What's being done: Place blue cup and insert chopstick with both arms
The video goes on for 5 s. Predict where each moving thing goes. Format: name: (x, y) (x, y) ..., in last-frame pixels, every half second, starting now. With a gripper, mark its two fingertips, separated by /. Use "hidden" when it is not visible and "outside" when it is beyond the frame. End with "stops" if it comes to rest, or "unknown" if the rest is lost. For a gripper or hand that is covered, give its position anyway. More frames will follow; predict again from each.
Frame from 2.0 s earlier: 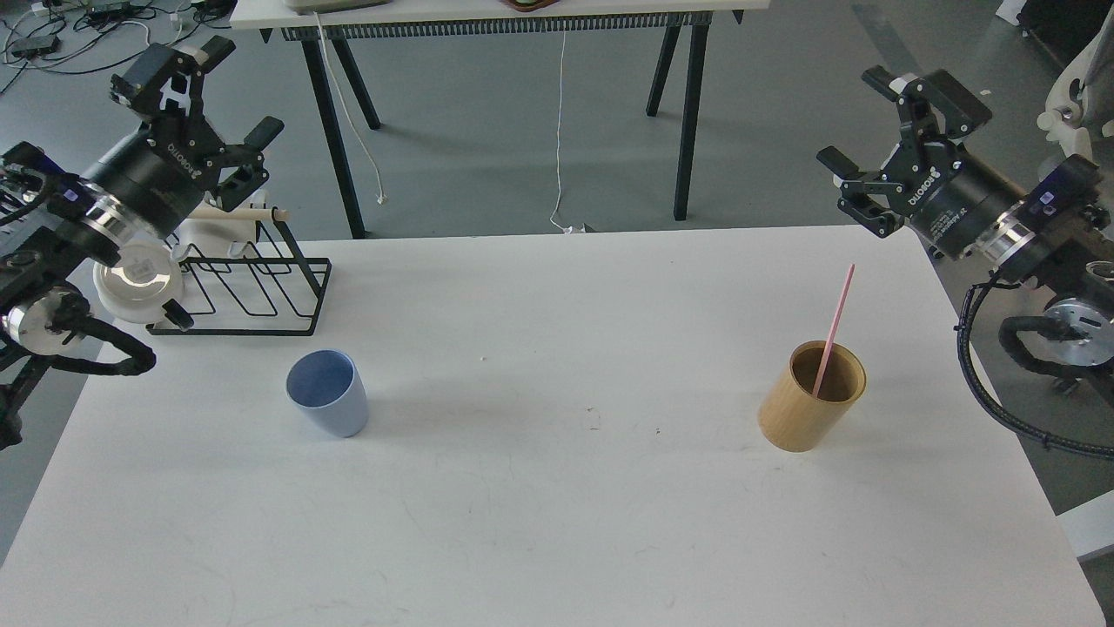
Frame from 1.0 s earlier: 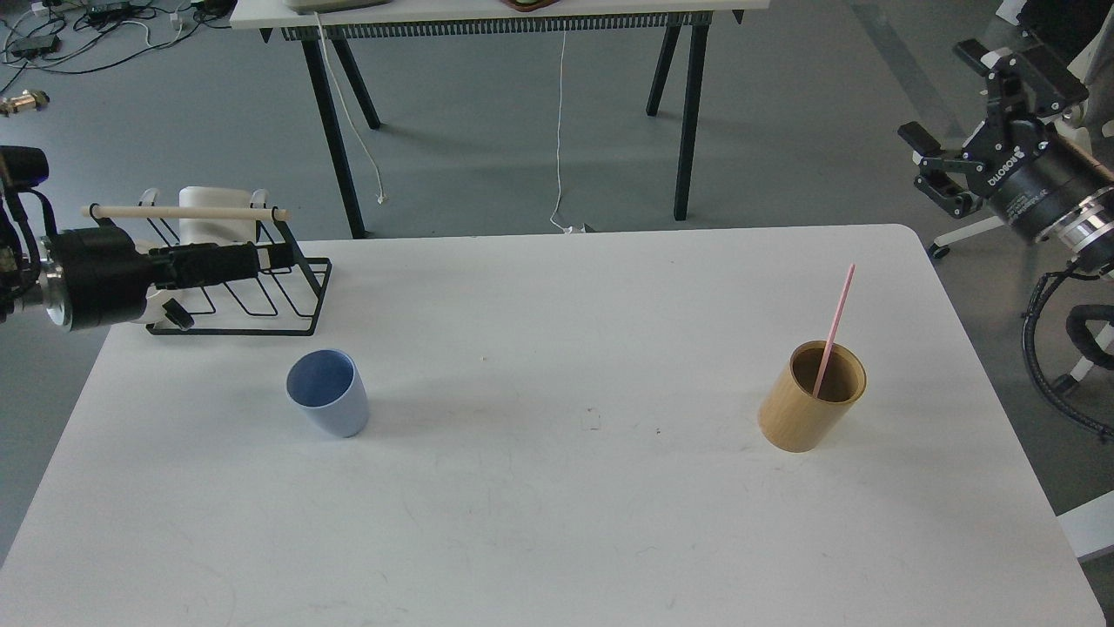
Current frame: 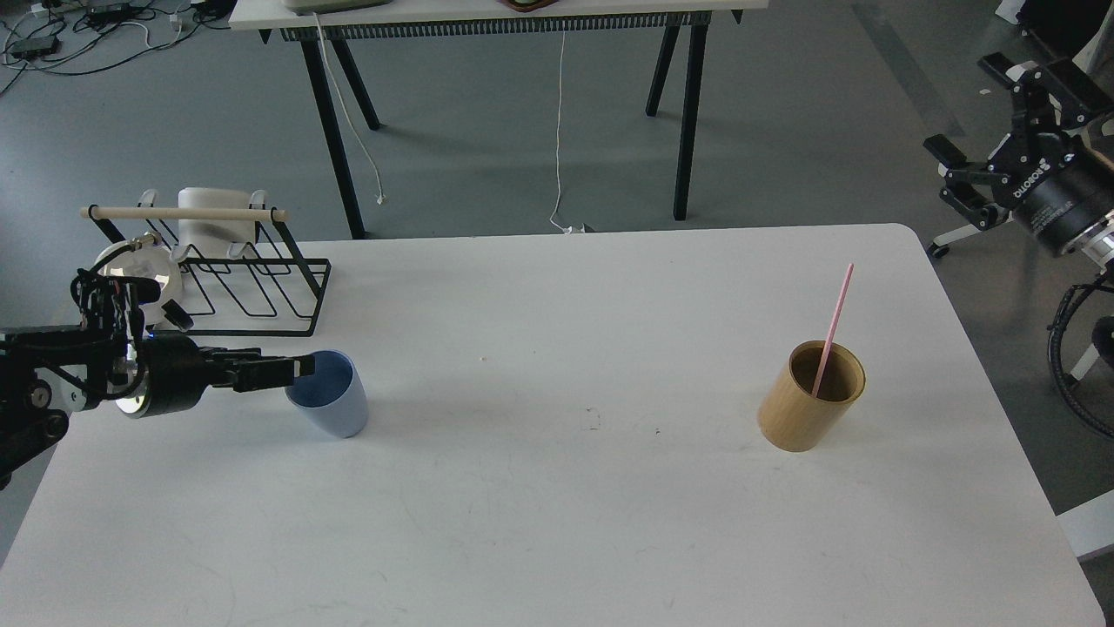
blue cup: (327, 394) (327, 394) (317, 390) (400, 307) (487, 317) (531, 356) stops
robot's left gripper: (305, 363)/(254, 358) (304, 371)/(271, 369) (284, 365)/(282, 365) (324, 303)/(322, 303) (480, 295)/(478, 294) (514, 325)/(511, 323) (522, 334)/(506, 324) (545, 292)/(503, 287) (491, 129)/(477, 178) (376, 95)/(390, 159) (369, 92)/(384, 157)
robot's right gripper: (985, 48)/(932, 125) (984, 58)/(932, 133) (989, 62)/(938, 137) (1042, 44)/(981, 120) outside outside outside outside outside outside (1110, 38)/(1063, 118)

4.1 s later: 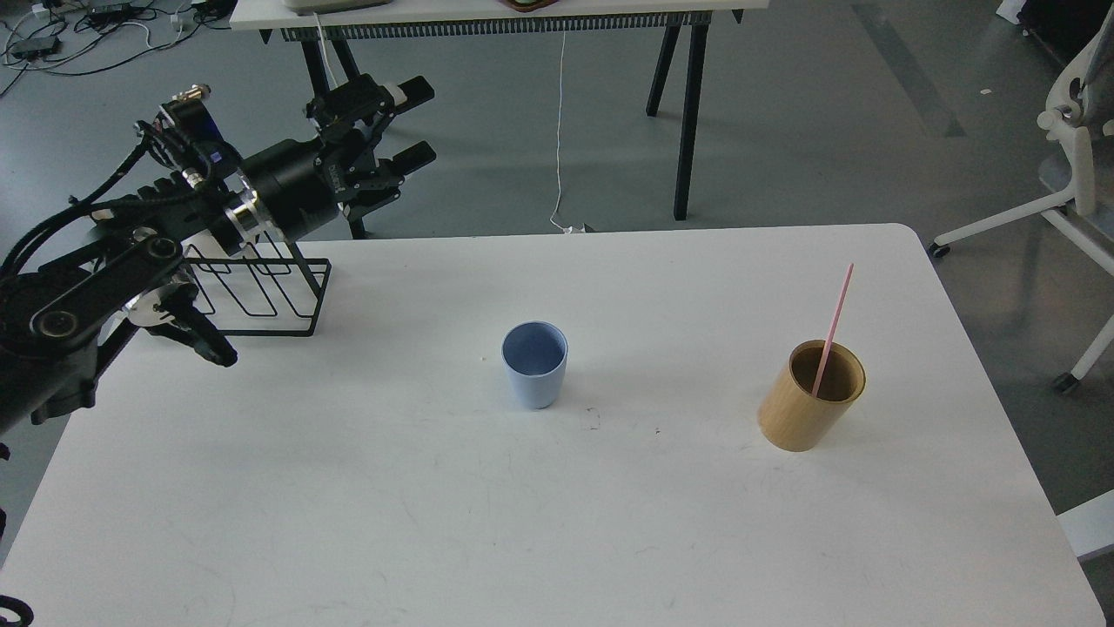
pink chopstick: (829, 347) (829, 347) (829, 347) (829, 347) (829, 347) (829, 347) (829, 347) (830, 337) (861, 276) (743, 175) (570, 212)
robot's left gripper: (436, 98)/(437, 158) (371, 94)/(386, 158) (370, 90)/(386, 155) (373, 101)/(388, 165) (371, 107)/(387, 171) (380, 134)/(394, 196) (378, 156)/(392, 217) (373, 163)/(387, 223) (375, 163)/(389, 223) (333, 155)/(349, 216) (312, 161)/(328, 221)
robot's right gripper: outside outside (1083, 40)/(1040, 119) (1050, 58)/(1035, 125) (1007, 130)/(1037, 160) (896, 265)/(943, 263) (824, 302)/(858, 302) (819, 295)/(819, 295) (889, 223)/(889, 223) (721, 109)/(721, 109) (555, 156)/(555, 156)

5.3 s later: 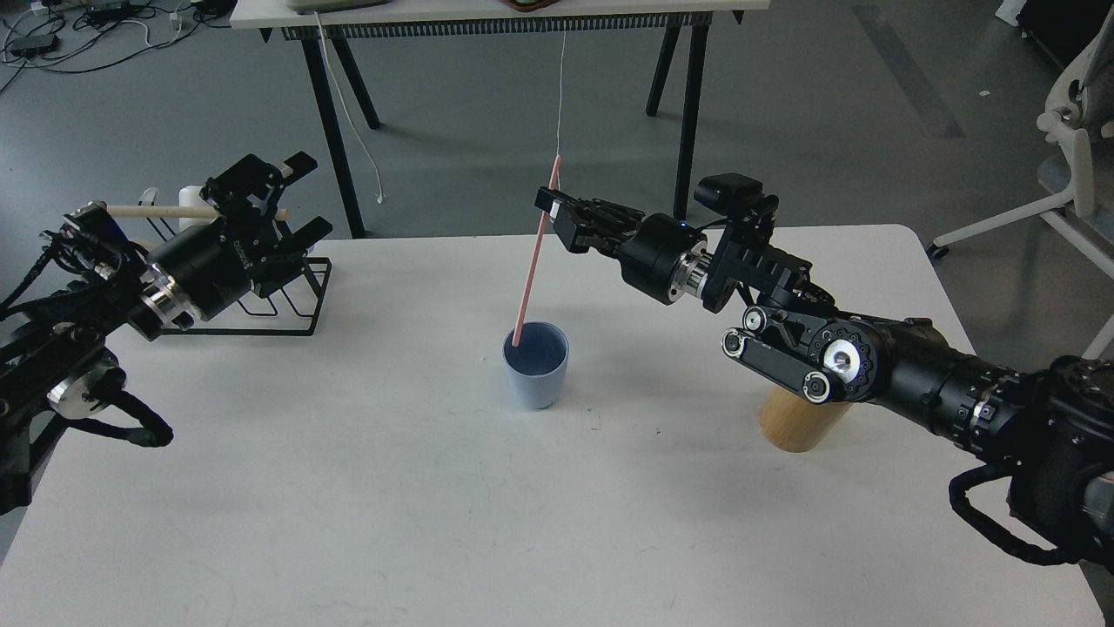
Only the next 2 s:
pink chopstick: (536, 251) (534, 296) (533, 319) stops
robot's left gripper: (310, 166)/(325, 227) (311, 170)/(326, 230) (312, 170)/(327, 230) (293, 141)/(315, 203) unknown
robot's right gripper: (537, 193)/(537, 193) (518, 215)/(550, 211) (524, 167)/(569, 168) (759, 29)/(749, 93) unknown

